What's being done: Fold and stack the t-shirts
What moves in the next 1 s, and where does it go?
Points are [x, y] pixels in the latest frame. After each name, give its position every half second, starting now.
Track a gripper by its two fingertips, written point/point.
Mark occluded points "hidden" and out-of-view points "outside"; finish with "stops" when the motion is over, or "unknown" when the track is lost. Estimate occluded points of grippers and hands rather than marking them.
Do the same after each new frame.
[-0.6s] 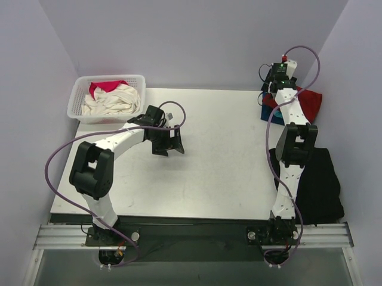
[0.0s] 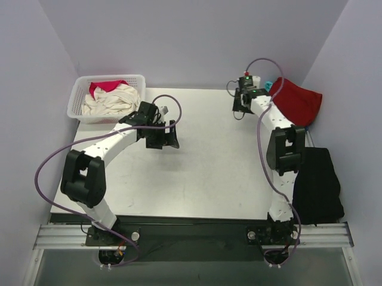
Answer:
robot's left gripper: [162, 147]/[179, 146] [158, 142]/[176, 142] [151, 141]/[170, 142]
robot's right gripper: [241, 110]/[253, 111] [197, 128]/[218, 126] [195, 143]/[217, 140]

